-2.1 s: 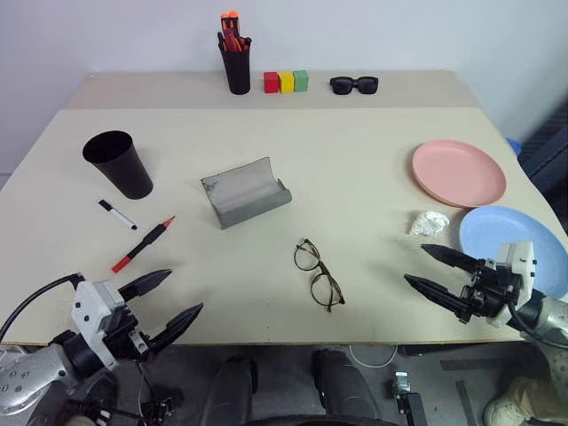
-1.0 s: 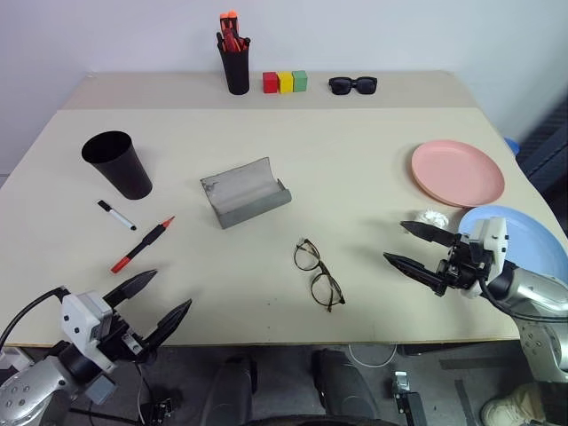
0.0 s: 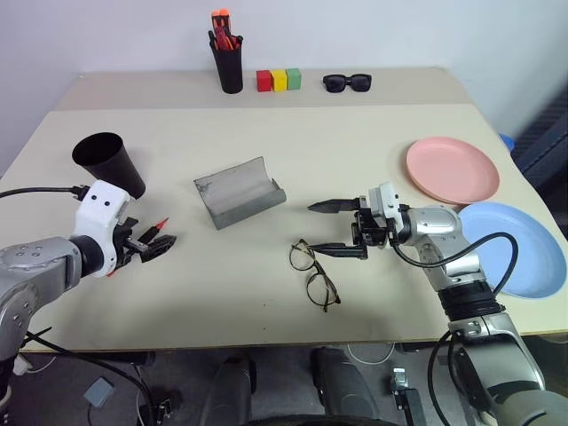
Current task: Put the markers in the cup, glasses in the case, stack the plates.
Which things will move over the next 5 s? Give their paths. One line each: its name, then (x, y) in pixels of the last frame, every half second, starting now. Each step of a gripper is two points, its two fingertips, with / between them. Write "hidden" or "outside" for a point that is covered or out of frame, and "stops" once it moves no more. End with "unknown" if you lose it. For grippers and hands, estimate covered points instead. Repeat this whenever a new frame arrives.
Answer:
red and black marker: (142, 245) (138, 246) (133, 248) (133, 248) (143, 234) (152, 141) (78, 94) (52, 103) (72, 110) hidden (114, 155)
left gripper: (138, 221)/(177, 237) (139, 228)/(175, 246) (138, 231)/(172, 252) (144, 233)/(160, 242) (154, 217)/(160, 221) (153, 124)/(159, 128) (69, 70)/(75, 72) (38, 79)/(45, 82) (54, 87)/(70, 88) (33, 120)/(75, 111) (17, 195)/(41, 185)
right gripper: (307, 208)/(306, 247) (307, 205)/(305, 244) (306, 205)/(305, 245) (305, 202)/(304, 243) (307, 202)/(304, 242) (306, 184)/(299, 221) (297, 153)/(284, 189) (294, 151)/(282, 186) (296, 150)/(283, 185) (297, 151)/(284, 186) (293, 158)/(282, 193)

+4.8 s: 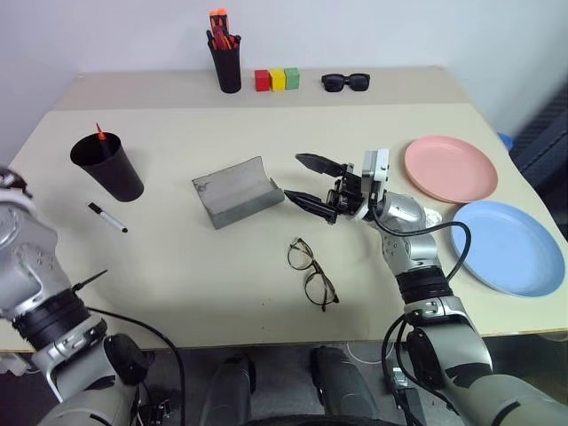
white marker with black cap: (116, 215) (116, 215) (116, 215) hidden hidden hidden hidden hidden (43, 45) (53, 69) (65, 90)
left gripper: (0, 182)/(13, 172) (43, 216)/(82, 204) (74, 219)/(105, 202) (100, 219)/(123, 203) (114, 215)/(120, 210) (66, 206)/(70, 202) (19, 198)/(20, 194) (0, 100)/(1, 99) (23, 39)/(28, 39) (48, 64)/(54, 63) (59, 83)/(65, 82)
right gripper: (295, 155)/(283, 191) (290, 162)/(280, 197) (293, 162)/(282, 196) (293, 193)/(289, 231) (288, 205)/(288, 245) (286, 202)/(287, 242) (285, 198)/(285, 238) (286, 194)/(285, 234) (290, 194)/(288, 233) (287, 184)/(283, 224) (284, 165)/(277, 205)

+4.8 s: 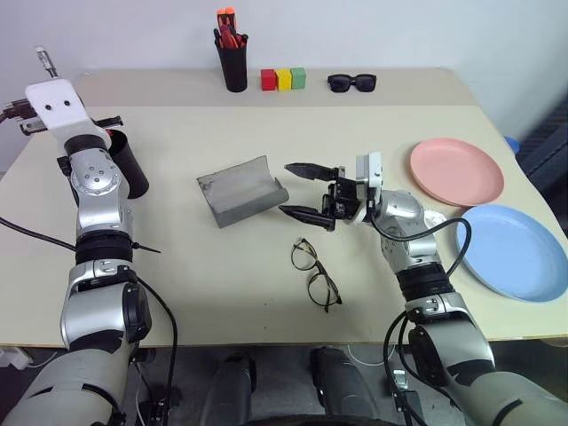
white marker with black cap: (61, 85) (71, 96) (80, 107) (84, 112) hidden hidden hidden hidden hidden hidden hidden
gray glasses case: (243, 193) (243, 193) (243, 193) (243, 193) (243, 193) (243, 193) (242, 193) (242, 191) (245, 194) (245, 213) (240, 217)
left gripper: (55, 79)/(61, 78) (65, 90)/(71, 89) (74, 101)/(81, 100) (70, 105)/(95, 102) (116, 107)/(163, 112) (208, 139)/(237, 163) (217, 190)/(233, 219) (228, 208)/(239, 226) (228, 217)/(233, 223) (221, 229)/(224, 237) (222, 231)/(220, 255)
right gripper: (284, 166)/(278, 207) (283, 163)/(277, 203) (283, 160)/(276, 200) (284, 158)/(276, 198) (295, 166)/(287, 205) (334, 189)/(324, 226) (374, 209)/(363, 245) (380, 209)/(366, 244) (378, 202)/(363, 237) (374, 204)/(359, 239) (377, 208)/(361, 240)

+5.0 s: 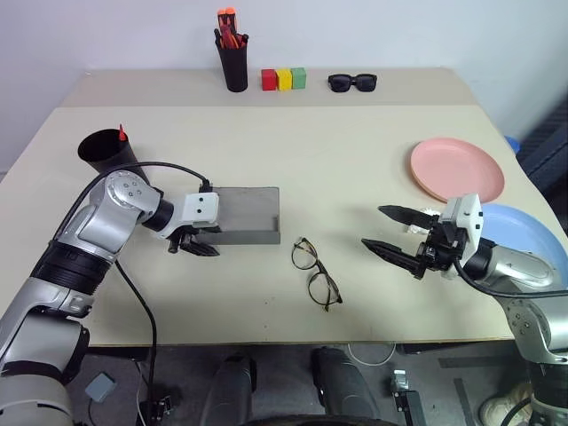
tortoiseshell eyeglasses: (318, 273) (318, 273) (318, 273) (318, 273) (318, 273) (317, 273) (311, 275) (297, 283) stops
left gripper: (222, 231)/(220, 255) (237, 242)/(236, 270) (251, 254)/(252, 286) (240, 266)/(238, 303) (222, 291)/(216, 334) (224, 288)/(218, 329) (226, 291)/(221, 332) (225, 291)/(221, 332) (227, 290)/(224, 330) (228, 289)/(227, 329) (229, 287)/(228, 326)
right gripper: (377, 208)/(361, 240) (353, 229)/(341, 257) (328, 251)/(321, 275) (320, 259)/(314, 282) (322, 260)/(319, 282) (319, 266)/(317, 289) (312, 268)/(310, 287) (307, 272)/(306, 277) (315, 245)/(306, 260) (323, 218)/(306, 244) (333, 216)/(311, 240)

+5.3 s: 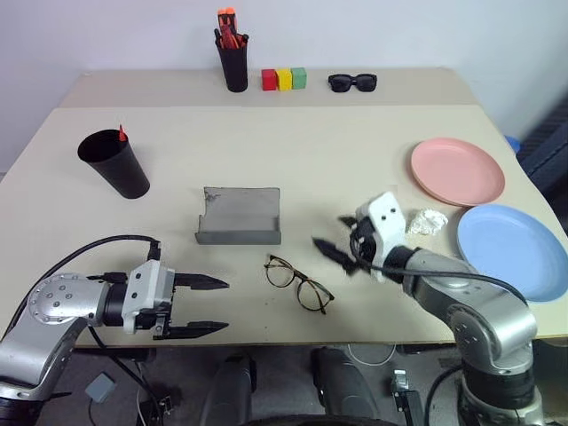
tortoiseshell eyeglasses: (297, 283) (297, 283) (297, 284) (294, 287) (291, 289) (304, 259) (284, 209) (254, 178) (239, 190) (235, 207) (233, 219)
left gripper: (230, 286)/(229, 324) (230, 284)/(229, 322) (228, 286)/(228, 323) (229, 287)/(230, 325) (230, 288)/(232, 326) (228, 285)/(230, 323) (212, 254)/(224, 281) (196, 252)/(215, 273) (194, 255)/(214, 276) (192, 254)/(213, 275) (192, 249)/(213, 271)
right gripper: (338, 217)/(312, 238) (321, 253)/(306, 277) (299, 267)/(288, 290) (296, 275)/(289, 289) (293, 283)/(290, 288) (307, 254)/(305, 258) (289, 207)/(287, 212) (258, 179)/(257, 185) (244, 192)/(242, 197) (243, 202)/(238, 216) (248, 197)/(238, 231)

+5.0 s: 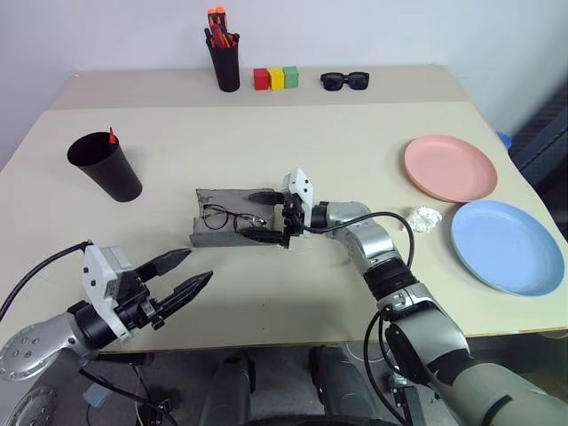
gray glasses case: (233, 218) (233, 218) (233, 218) (232, 232) (232, 251) stops
tortoiseshell eyeglasses: (233, 219) (233, 219) (233, 219) (232, 230) (233, 248) hidden hidden hidden hidden hidden hidden
blue plate: (513, 252) (513, 252) (513, 252) (513, 252) (513, 252) (513, 252) (513, 252) (513, 252) (513, 252) (534, 223) (535, 192)
left gripper: (192, 249)/(213, 271) (176, 190)/(180, 193) (195, 154)/(199, 158) (214, 188)/(217, 193) (227, 224)/(231, 228) (232, 226)/(235, 231) (311, 146)/(313, 149) (319, 205)/(323, 248) (320, 217)/(319, 264) (319, 214)/(320, 260) (318, 211)/(320, 256)
right gripper: (248, 197)/(238, 231) (295, 171)/(277, 201) (314, 198)/(292, 227) (337, 210)/(314, 238) (363, 215)/(337, 241) (373, 213)/(346, 236) (433, 201)/(396, 216) (483, 233)/(438, 241) (475, 258)/(448, 260) (494, 223)/(481, 228) (494, 189)/(489, 195)

